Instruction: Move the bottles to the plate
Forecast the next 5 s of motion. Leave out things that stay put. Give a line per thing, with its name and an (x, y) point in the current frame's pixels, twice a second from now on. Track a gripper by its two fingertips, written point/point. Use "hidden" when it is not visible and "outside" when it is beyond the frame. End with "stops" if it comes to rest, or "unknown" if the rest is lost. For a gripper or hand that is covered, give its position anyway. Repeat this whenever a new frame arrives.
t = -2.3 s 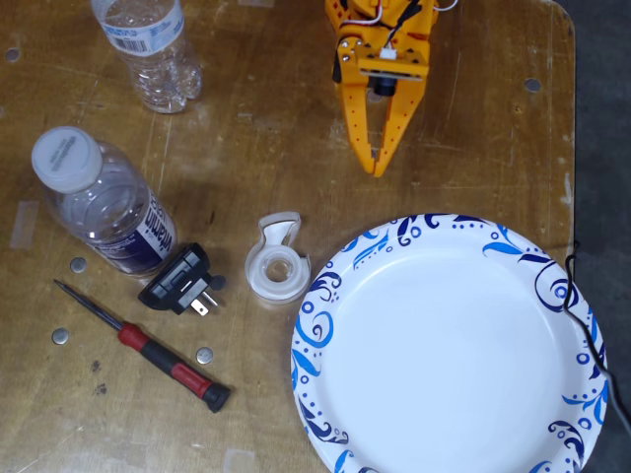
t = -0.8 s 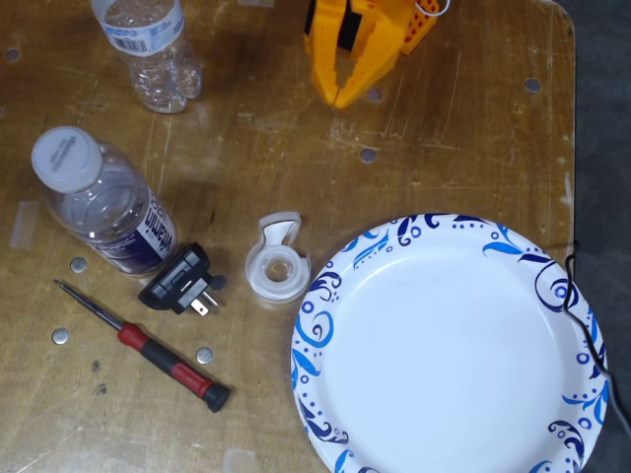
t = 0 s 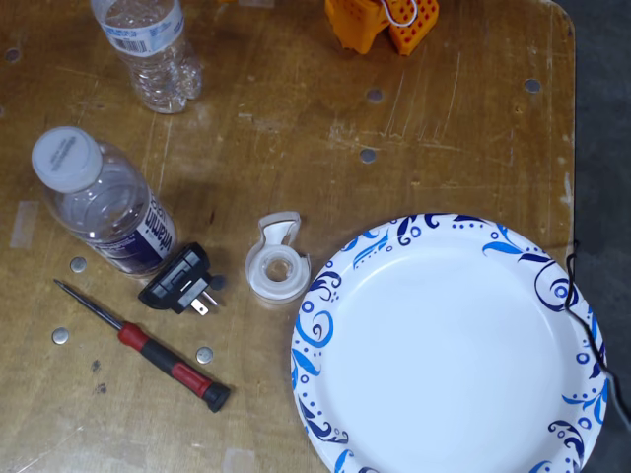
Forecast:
clear water bottle with blue label: (150, 45) (150, 45) (150, 45) (150, 45) (150, 45) (156, 49) (150, 46) (205, 74) (358, 176) (497, 272) (515, 307)
gripper: outside outside outside outside outside outside outside outside (349, 110)/(327, 113) (560, 305)/(537, 311) (589, 323)/(568, 328)

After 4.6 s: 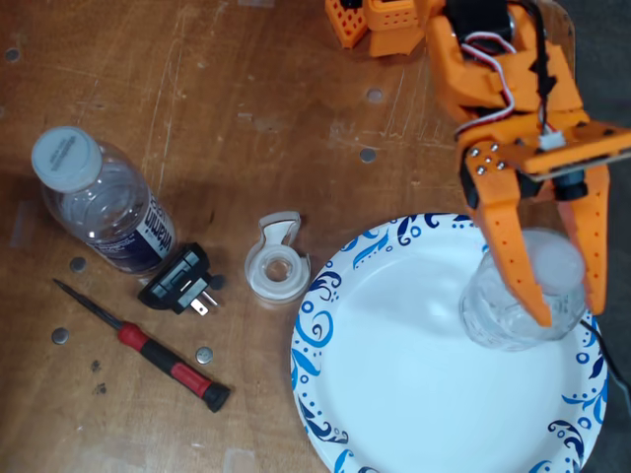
clear water bottle with blue label: (524, 290) (513, 311) (516, 327) (509, 330) (501, 333) (504, 301) (501, 294) (496, 303) (490, 313) stops
gripper: (584, 311)/(562, 317) (587, 332)/(566, 338) (586, 339)/(566, 345) (587, 336)/(568, 342) (576, 339)/(556, 344) (571, 303)/(548, 310) (557, 305)/(534, 311) (559, 327)/(536, 333) (565, 327)/(516, 341) (566, 324)/(513, 339) (389, 208)/(335, 215)

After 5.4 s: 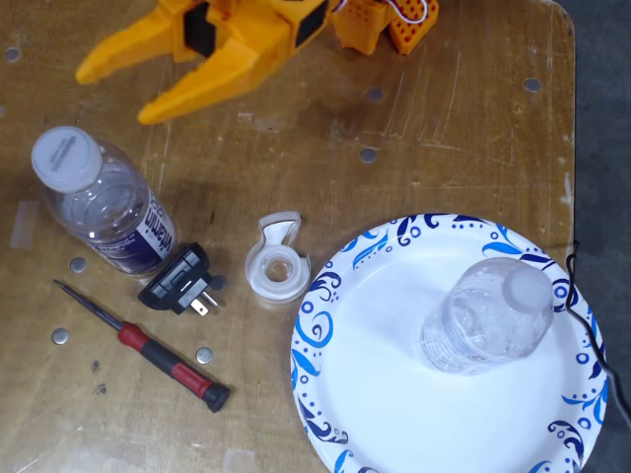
clear water bottle with blue label: (488, 316) (488, 316) (488, 316) (488, 316) (488, 316) (488, 316) (488, 316) (488, 316) (497, 316) (503, 316) (503, 316)
vitaminwater bottle with purple label: (108, 204) (108, 204) (108, 204) (97, 206) (99, 207) (188, 233) (282, 272) (363, 319) (395, 323) (397, 320) (392, 316)
gripper: (138, 120)/(104, 106) (94, 162)/(49, 131) (56, 209)/(16, 173) (38, 200)/(19, 182) (30, 193)/(14, 176) (76, 191)/(45, 177) (306, 241)/(254, 241) (420, 347)/(375, 349) (442, 353)/(399, 355) (445, 353)/(402, 355) (435, 353)/(391, 354)

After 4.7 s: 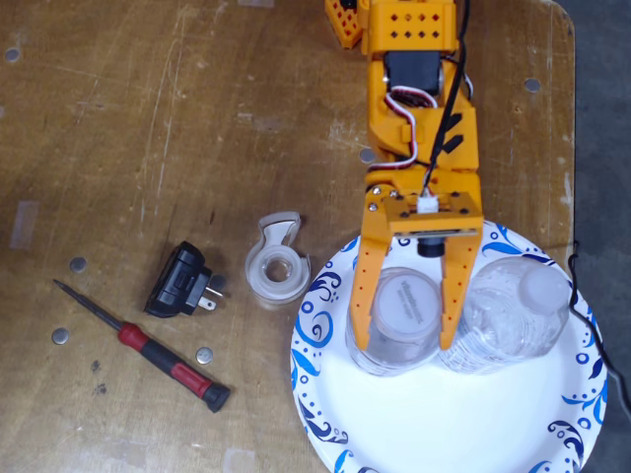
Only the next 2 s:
gripper: (439, 353)/(396, 355) (436, 349)/(367, 354) (442, 338)/(369, 346) (391, 229)/(389, 229) (392, 160)/(390, 160)

